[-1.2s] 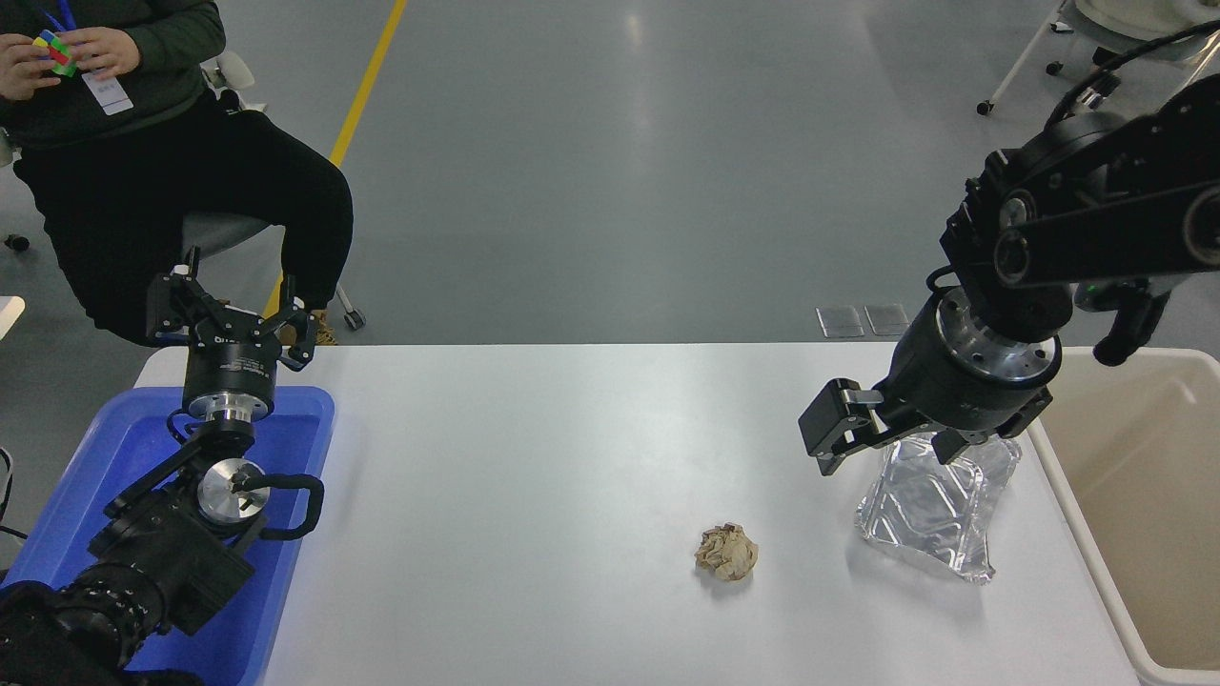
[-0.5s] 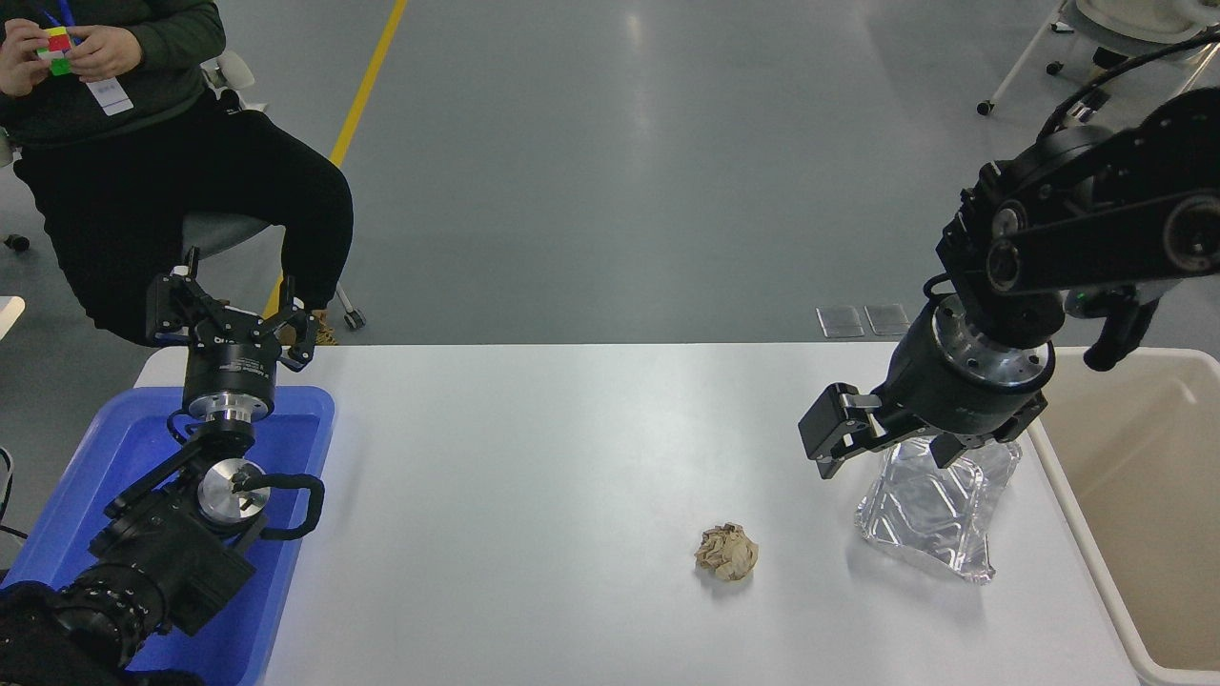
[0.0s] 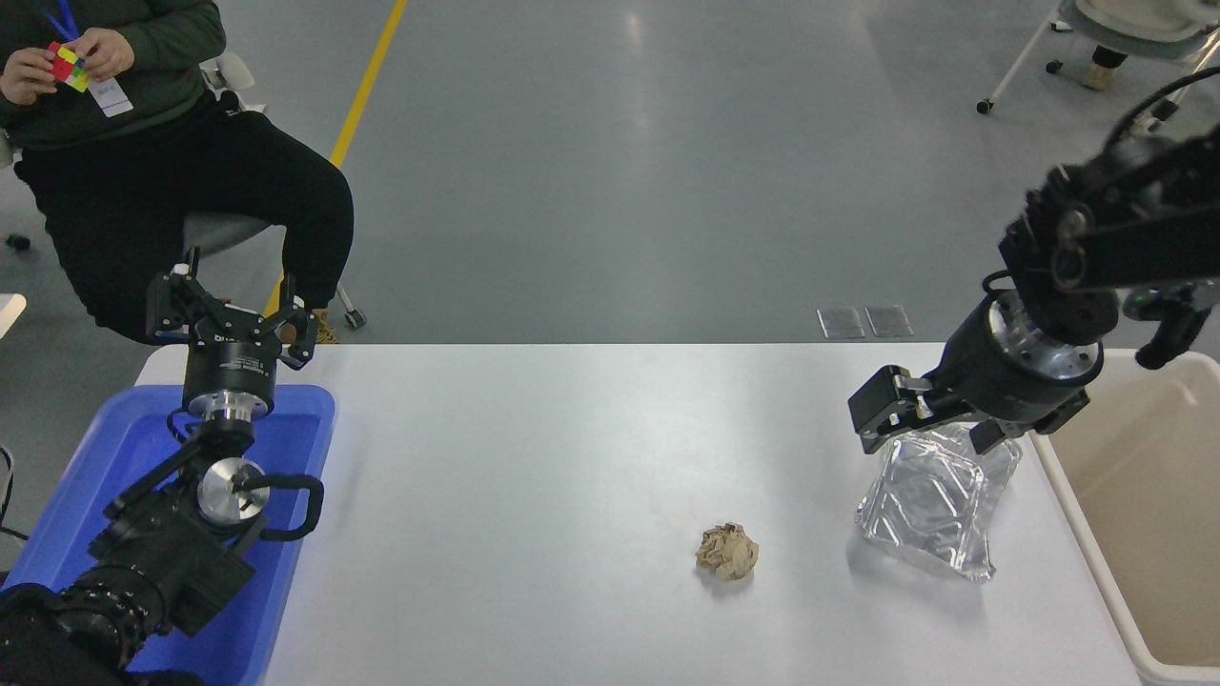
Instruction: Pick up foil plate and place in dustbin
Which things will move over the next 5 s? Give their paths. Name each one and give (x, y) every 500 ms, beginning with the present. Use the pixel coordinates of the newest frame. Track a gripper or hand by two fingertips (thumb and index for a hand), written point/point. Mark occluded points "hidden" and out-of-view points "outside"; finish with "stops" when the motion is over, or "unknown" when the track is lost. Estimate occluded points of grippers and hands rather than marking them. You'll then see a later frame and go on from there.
crumpled foil plate: (936, 490) (936, 490) (936, 490) (936, 490) (936, 490) (933, 491) (938, 468) (988, 377) (1109, 238) (1209, 152) hidden
Rubik's cube: (71, 65) (71, 63) (59, 52) (64, 51) (63, 50) (59, 42) (64, 46) (74, 65) (71, 59) stops
right gripper: (867, 446)/(982, 448) (973, 419)/(1076, 436) (989, 464)/(1085, 494) (956, 473)/(1022, 510) (947, 478)/(976, 507) (950, 479)/(962, 500) (963, 451)/(970, 468) (1029, 340)/(1030, 376) (1109, 227)/(1102, 288) outside outside

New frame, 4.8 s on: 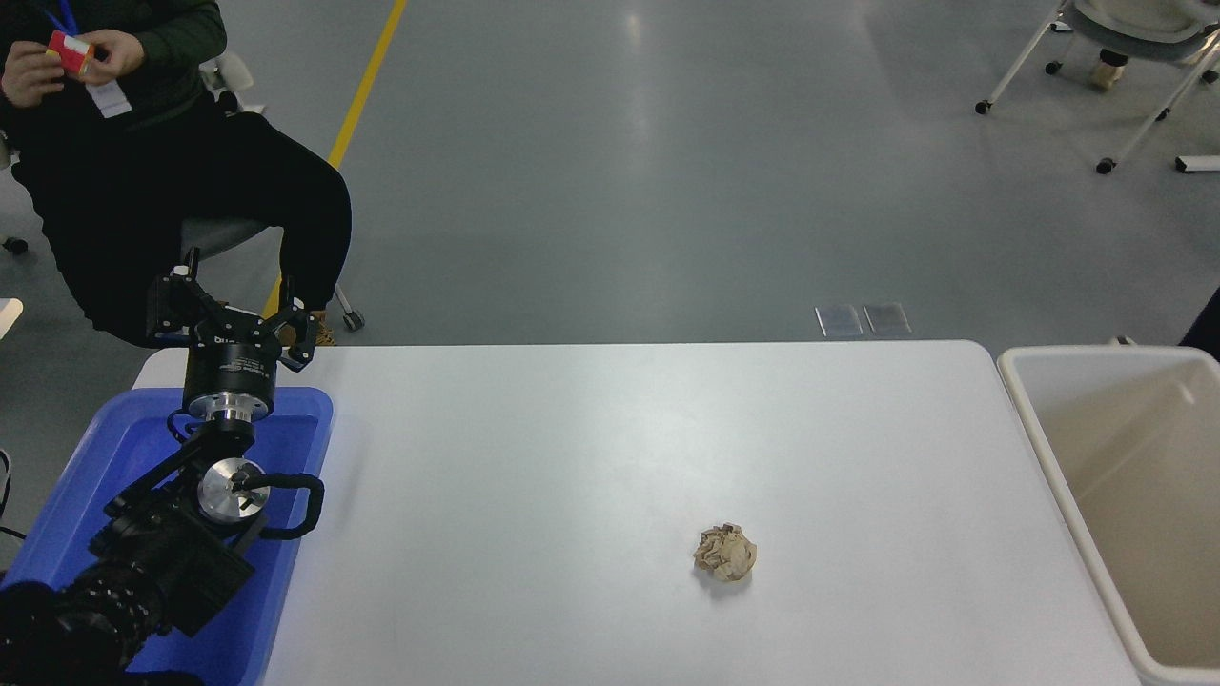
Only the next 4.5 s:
crumpled foil plate: hidden (1218, 316) (1195, 450) (1170, 488) hidden hidden hidden hidden hidden hidden
grey wheeled chair: (1128, 38) (1128, 38) (1109, 34) (1064, 18) stops
right gripper: outside outside (1210, 483)/(1178, 524) (1196, 506)/(1156, 550) (1211, 459)/(1180, 502) (1178, 324)/(1176, 360) (1063, 190)/(1097, 213) (924, 300)/(962, 319) (905, 373)/(1026, 360) (837, 398)/(961, 373)
passerby's hand: outside outside outside outside outside outside outside outside (846, 51)/(852, 63) (773, 25)/(784, 36)

